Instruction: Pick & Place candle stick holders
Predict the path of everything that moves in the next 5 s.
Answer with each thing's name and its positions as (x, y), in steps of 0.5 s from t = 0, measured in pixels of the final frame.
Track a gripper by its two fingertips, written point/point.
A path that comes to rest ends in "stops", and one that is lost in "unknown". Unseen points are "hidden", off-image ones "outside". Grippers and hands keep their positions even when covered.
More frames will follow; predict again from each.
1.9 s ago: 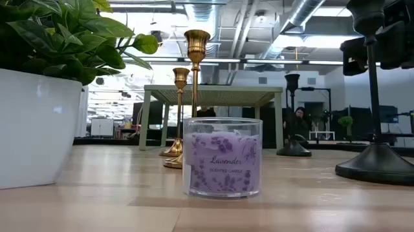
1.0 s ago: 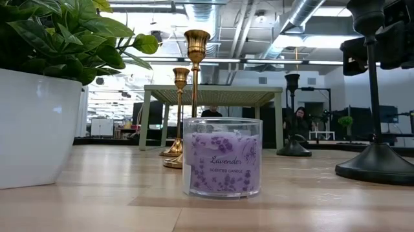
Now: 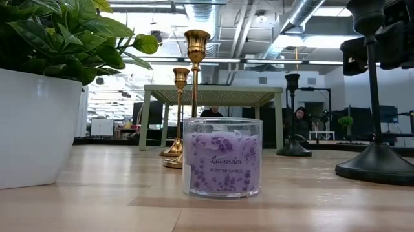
black candlestick holder: (293, 115) (293, 115) (293, 115) (293, 115) (293, 115) (293, 115) (293, 115) (289, 110) (276, 81) (270, 46) (262, 41)
robot's right gripper: (343, 48)/(341, 49) (343, 48)/(341, 49) (328, 59)/(327, 60) (314, 106)/(314, 106) (301, 96)/(302, 100) (294, 102)/(296, 104) (282, 109)/(283, 110) (282, 109)/(282, 109) (264, 81)/(264, 81) (262, 28)/(262, 28) (252, 40)/(252, 40)

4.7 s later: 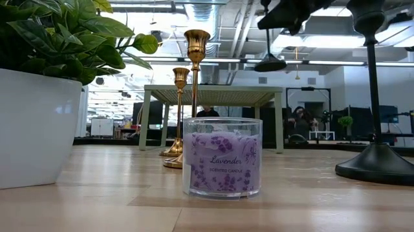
black candlestick holder: (268, 32) (259, 47) (249, 61) (243, 73) (246, 73) stops
robot's left gripper: (109, 42)/(109, 42) (111, 45)/(110, 45) (111, 44)/(111, 43) (111, 44)/(110, 43) (111, 44)/(110, 43) (111, 44)/(111, 43) (111, 44)/(111, 43) (111, 44)/(110, 43) (111, 44)/(111, 43) (114, 54)/(114, 54) (135, 79)/(131, 76)
robot's right gripper: (258, 28)/(258, 28) (248, 51)/(248, 51) (236, 62)/(236, 62) (239, 70)/(239, 70) (241, 74)/(241, 74) (244, 72)/(245, 74) (276, 65)/(277, 69) (290, 63)/(288, 68) (303, 58)/(300, 62) (309, 64)/(306, 68) (309, 65)/(306, 68)

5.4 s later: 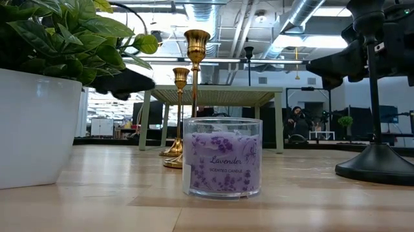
short gold candlestick holder: (179, 113) (179, 113) (179, 113) (179, 113) (179, 113) (179, 113) (179, 113) (179, 113) (179, 113) (179, 108) (181, 86)
robot's left gripper: (158, 81)/(155, 78) (168, 82)/(166, 80) (168, 74)/(168, 74) (173, 84)/(173, 84) (166, 92)/(166, 92) (175, 94)/(176, 94) (176, 97)/(180, 98) (182, 101)/(185, 101) (184, 100)/(184, 100) (182, 99)/(183, 99) (184, 70)/(184, 69)
robot's right gripper: (309, 65)/(306, 68) (309, 66)/(306, 69) (309, 66)/(306, 69) (311, 75)/(307, 78) stops

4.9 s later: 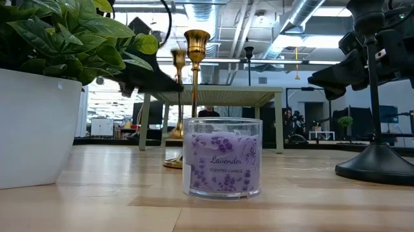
short gold candlestick holder: (179, 95) (189, 49) (197, 40) (207, 53) (214, 66) (215, 71) stops
robot's left gripper: (183, 81)/(184, 80) (184, 29)/(184, 29) (203, 24)/(204, 24) (207, 43)/(208, 43) (214, 59)/(215, 58) (216, 68)/(217, 68) (214, 69)/(216, 68) (194, 54)/(195, 54) (159, 43)/(158, 42) (156, 34)/(155, 33) (161, 34)/(161, 34)

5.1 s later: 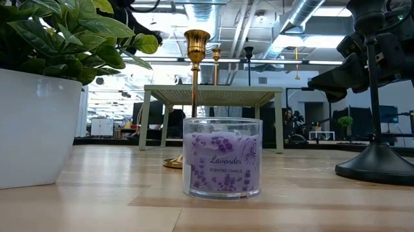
robot's left gripper: (163, 37)/(163, 37) (185, 45)/(185, 45) (193, 42)/(193, 42) (211, 56)/(211, 56) (195, 65)/(195, 65) (160, 66)/(160, 66) (163, 84)/(163, 84) (180, 86)/(180, 85) (189, 82)/(182, 78) (196, 72)/(184, 64) (206, 89)/(197, 84)

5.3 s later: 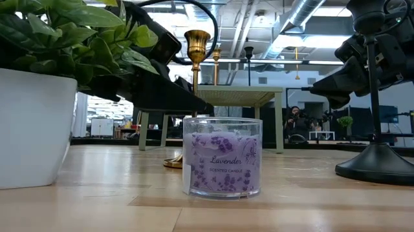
tall gold candlestick holder: (195, 100) (201, 102) (204, 91) (204, 62) (208, 23) (211, 45) (217, 60) stops
robot's left gripper: (213, 99)/(205, 95) (216, 93)/(215, 92) (217, 93)/(217, 92) (209, 48)/(209, 47) (215, 20)/(216, 19) (213, 39)/(213, 39) (224, 56)/(224, 56) (221, 60)/(223, 59) (219, 55)/(221, 54) (203, 41)/(205, 40) (203, 39)/(204, 38)

